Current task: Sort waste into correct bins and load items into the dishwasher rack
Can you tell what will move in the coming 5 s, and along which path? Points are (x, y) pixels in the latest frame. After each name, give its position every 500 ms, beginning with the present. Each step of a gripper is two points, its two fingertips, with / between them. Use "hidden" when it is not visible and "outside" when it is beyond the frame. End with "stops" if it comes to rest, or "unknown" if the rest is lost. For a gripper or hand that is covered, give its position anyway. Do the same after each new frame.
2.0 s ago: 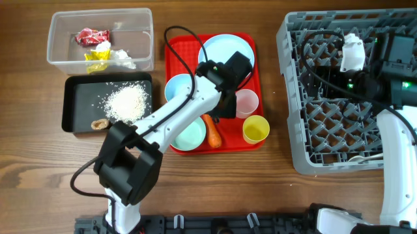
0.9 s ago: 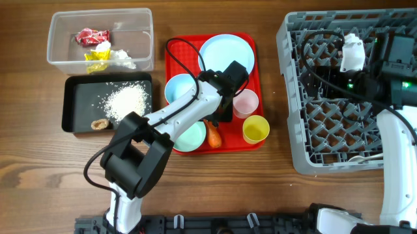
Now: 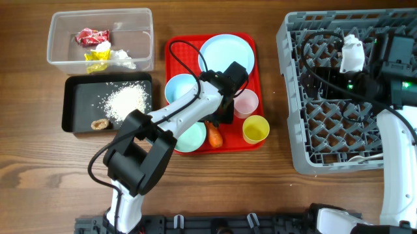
orange carrot: (213, 130) (212, 130) (216, 131) (217, 129) (195, 111) (153, 96) (121, 110) (119, 106) stops
robot's left gripper: (207, 118)/(224, 119) (206, 119)/(224, 121) (210, 127)/(228, 129) (218, 128)/(221, 129) (210, 101)/(214, 101) (129, 81)/(133, 80) (111, 106)/(123, 100) (108, 111)/(128, 102) (113, 76)/(143, 65) (141, 77)/(177, 71) (116, 71)/(151, 59)
robot's right gripper: (301, 80)/(333, 80) (301, 80)/(333, 80) (301, 80)/(333, 80) (301, 80)/(333, 80) (301, 80)/(333, 80) (302, 79)/(333, 79) (302, 79)/(333, 79) (301, 79)/(333, 80) (302, 79)/(333, 79) (302, 78)/(335, 78) (271, 71)/(301, 65)

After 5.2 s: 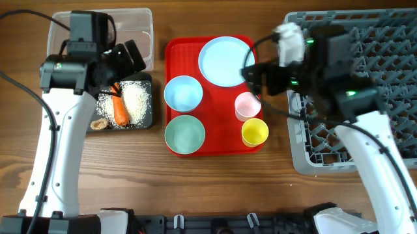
light blue bowl: (183, 94) (183, 94) (183, 94) (182, 88) (250, 26) (333, 9) (328, 21) (324, 23) (329, 20) (325, 25) (314, 32)
robot's left gripper: (101, 73)/(135, 58) (85, 78)/(119, 59) stops
robot's right gripper: (236, 71)/(266, 60) (186, 82)/(212, 78) (193, 89)/(206, 88) (200, 87)/(200, 87) (296, 18)/(297, 18) (345, 9)/(345, 9) (337, 14)/(337, 14) (332, 17)/(332, 17) (341, 6)/(341, 6) (335, 20)/(335, 19) (303, 28)/(323, 14)

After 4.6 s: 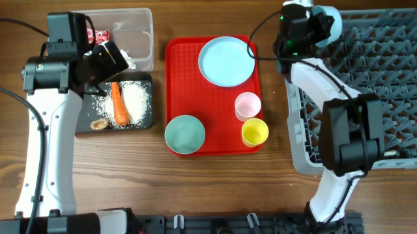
light blue bowl: (324, 26) (312, 33) (302, 39) stops
mint green bowl: (185, 135) (185, 135) (185, 135) (185, 135) (185, 135) (185, 135) (195, 103) (283, 56) (339, 46) (341, 63) (338, 63)
robot's right gripper: (331, 19)/(331, 19) (302, 27)/(326, 12) (262, 18)/(288, 9) (201, 61)/(233, 48) (189, 131)/(207, 128) (202, 129)/(207, 129) (205, 124)/(206, 124) (330, 42)/(330, 42) (339, 44)/(339, 43) (343, 56)/(343, 56) (343, 54)/(343, 54)

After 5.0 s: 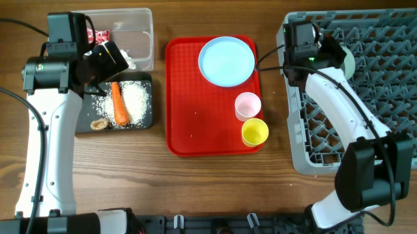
mint green bowl: (339, 62) (326, 70) (313, 77) (311, 79) (311, 80) hidden (311, 80) (311, 80) hidden (311, 80) (311, 80)
light blue plate: (226, 61) (226, 61) (226, 61) (226, 61) (226, 61) (226, 61) (226, 62) (227, 64) (225, 64) (219, 64) (238, 41)
robot's right gripper: (344, 54)/(344, 54) (322, 61)/(335, 47) (301, 62)/(321, 37) outside (210, 45)/(242, 30) (211, 51)/(240, 46) (235, 70)/(249, 74) (242, 69)/(252, 74) (248, 74)/(257, 79) (244, 73)/(245, 73) (246, 59)/(246, 59)

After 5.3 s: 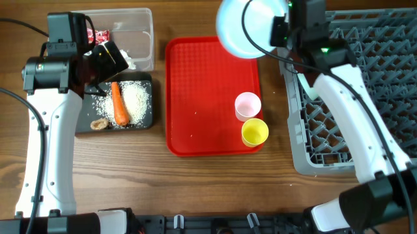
light blue plate: (251, 25) (349, 10) (346, 20) (343, 29) (340, 39) (342, 38) stops
pink cup: (248, 107) (248, 107) (248, 107) (248, 107) (248, 107) (248, 107) (248, 107) (248, 107) (248, 106) (239, 101) (230, 70)
robot's left gripper: (85, 78)/(118, 59) (85, 78)/(118, 60) (85, 78)/(118, 60) (85, 78)/(118, 60) (85, 78)/(118, 60) (85, 78)/(118, 60) (89, 73)/(121, 55) (209, 75)/(236, 72) (223, 95)/(241, 97) (229, 100)/(229, 100) (208, 60)/(208, 60)
robot's right gripper: (288, 21)/(288, 21) outside (377, 3)/(377, 3) (356, 11)/(369, 1) (350, 3)/outside (264, 68)/(298, 62) (355, 66)/(394, 81) (354, 67)/(392, 82) (352, 69)/(390, 84) (351, 69)/(388, 84) (286, 67)/(302, 63)

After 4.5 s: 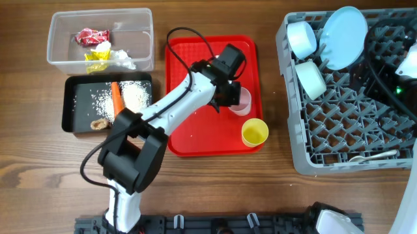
pink cup: (239, 101) (230, 70) (226, 52) (230, 53) (232, 52) (231, 47) (237, 42) (281, 36) (347, 50) (354, 79) (355, 91)
robot's left gripper: (229, 100)/(229, 100) (208, 60)/(208, 60) (215, 55)/(215, 55) (224, 58)/(224, 58) (224, 52)/(224, 52) (224, 50)/(224, 50) (217, 52)/(227, 43) (188, 67)/(211, 53) (169, 73)/(196, 60) (168, 76)/(195, 63) (168, 77)/(195, 64)
robot's right gripper: (351, 69)/(388, 84) (286, 67)/(302, 63) (251, 63)/(249, 53) (228, 55)/(229, 46) (227, 55)/(228, 49) (223, 56)/(225, 50) (230, 49)/(233, 44) (268, 44)/(281, 46) (349, 58)/(370, 69) (351, 84)/(369, 96) (347, 89)/(365, 101)

